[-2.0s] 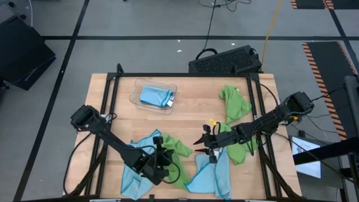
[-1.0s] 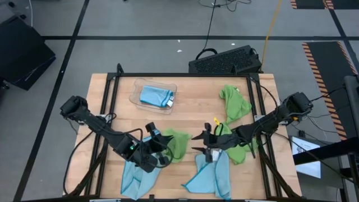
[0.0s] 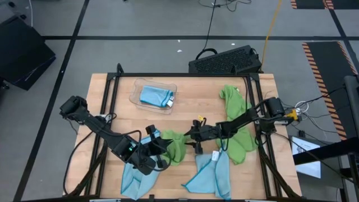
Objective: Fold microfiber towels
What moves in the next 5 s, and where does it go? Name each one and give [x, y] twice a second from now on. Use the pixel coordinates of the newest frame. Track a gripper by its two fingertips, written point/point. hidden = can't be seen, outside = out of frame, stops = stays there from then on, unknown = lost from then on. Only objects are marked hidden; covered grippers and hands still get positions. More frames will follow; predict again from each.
green microfiber towel: [174, 145] [175, 144] [177, 142] [184, 142] [194, 149] [196, 146] [196, 144] stops
robot's left gripper: [173, 140]/[173, 140] [173, 140]/[173, 140] [172, 141]/[172, 141] [171, 140]/[171, 140] [177, 143]/[177, 143] [163, 148]/[163, 148] [169, 143]/[169, 144] [173, 147]/[173, 148] [173, 147]/[173, 148] [170, 149]/[170, 150] [169, 148]/[170, 151]
robot's right gripper: [184, 143]/[184, 135] [185, 143]/[185, 141] [194, 136]/[194, 136] [206, 135]/[206, 135] [213, 139]/[213, 138] [219, 125]/[219, 125] [212, 130]/[212, 130] [210, 136]/[210, 136] stops

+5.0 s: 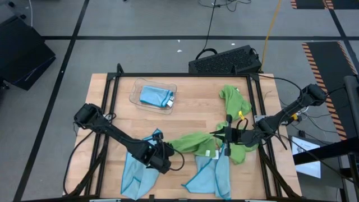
green microfiber towel: [194, 143] [194, 143] [194, 143] [193, 152] [191, 159] [186, 149] [183, 141] [183, 142] [183, 142] [182, 144] [182, 147]
robot's left gripper: [169, 148]/[170, 151] [168, 149]/[168, 152] [166, 149]/[166, 149] [170, 152]/[170, 152] [166, 147]/[166, 147] [156, 120]/[157, 120] [154, 119]/[154, 119] [155, 122]/[155, 122] [158, 111]/[158, 111] [157, 123]/[158, 123] [156, 136]/[156, 136]
robot's right gripper: [210, 134]/[210, 134] [210, 134]/[210, 134] [210, 134]/[210, 134] [209, 134]/[209, 134] [211, 142]/[211, 142] [208, 122]/[208, 121] [206, 124]/[206, 124] [206, 132]/[206, 131] [210, 114]/[210, 114] [207, 131]/[207, 131] [206, 147]/[206, 147]

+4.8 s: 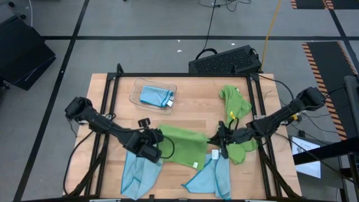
robot's left gripper: [157, 132]/[157, 133] [154, 136]/[154, 136] [158, 124]/[158, 124] [156, 127]/[156, 127] [155, 135]/[155, 135] [154, 136]/[154, 137] [154, 139]/[155, 140] [159, 148]/[159, 151] [156, 146]/[157, 153] [155, 147]/[155, 156] [160, 149]/[161, 158]
robot's right gripper: [206, 143]/[206, 142] [206, 151]/[206, 151] [212, 134]/[212, 134] [207, 149]/[207, 149] [204, 157]/[204, 157] [204, 159]/[204, 158] [205, 161]/[204, 159] [204, 161]/[203, 156] [208, 169]/[207, 163] [203, 174]/[200, 166] [203, 171]/[201, 166]

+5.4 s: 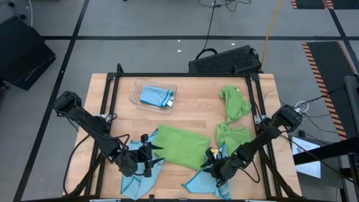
green microfiber towel: [181, 146] [181, 146] [181, 146] [180, 146] [180, 146] [180, 146] [177, 149] [175, 151] stops
robot's left gripper: [164, 149]/[165, 158] [166, 148]/[167, 157] [177, 155]/[178, 164] [193, 163]/[194, 172] [193, 161]/[195, 169] [195, 163]/[196, 165] [186, 175]/[186, 175] [178, 170]/[178, 170] stops
robot's right gripper: [203, 170]/[201, 167] [200, 173]/[198, 170] [199, 170]/[199, 169] [196, 165]/[196, 164] [195, 164]/[195, 164] [194, 164]/[194, 164] [203, 167]/[202, 161] [204, 167]/[203, 161] [202, 168]/[200, 163] [202, 170]/[200, 166] [204, 164]/[201, 161]

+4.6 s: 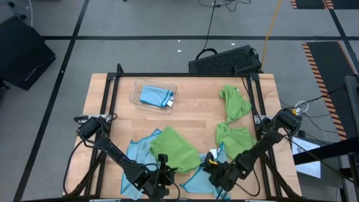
green microfiber towel: [174, 151] [174, 151] [174, 151] [174, 151] [175, 151] [175, 151] [176, 151] [179, 147] [187, 125] [181, 146] [179, 149]
robot's left gripper: [177, 169]/[177, 170] [177, 170]/[177, 170] [177, 170]/[177, 171] [177, 170]/[177, 171] [177, 170]/[177, 170] [177, 170]/[177, 170] [177, 171]/[177, 171] [178, 152]/[178, 153] [174, 125]/[174, 125] [172, 159]/[172, 160] [170, 159]/[170, 160]
robot's right gripper: [202, 168]/[200, 164] [204, 164]/[201, 161] [202, 167]/[199, 164] [199, 170]/[197, 167] [199, 169]/[196, 165] [198, 167]/[196, 165] [198, 168]/[198, 168] [199, 148]/[199, 148] [206, 118]/[206, 118] [204, 153]/[204, 153] [198, 151]/[198, 151]

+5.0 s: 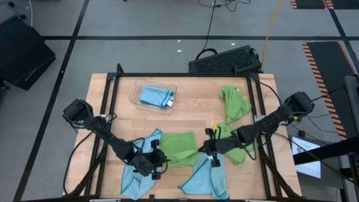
green microfiber towel: [179, 149] [178, 148] [181, 125] [179, 141] stops
robot's left gripper: [170, 159]/[170, 160] [172, 153]/[172, 153] [169, 124]/[169, 124] [172, 157]/[172, 157] [167, 149]/[167, 150] [166, 138]/[166, 138] [165, 135]/[166, 136] [165, 133]/[167, 137] [173, 130]/[175, 134] stops
robot's right gripper: [198, 151]/[198, 151] [194, 143]/[194, 143] [204, 118]/[204, 118] [207, 147]/[207, 147] [198, 141]/[198, 141] [194, 129]/[194, 129] [193, 127]/[193, 126] [194, 131]/[194, 126] [193, 146]/[192, 142] [191, 146]/[191, 146] [195, 149]/[195, 149]

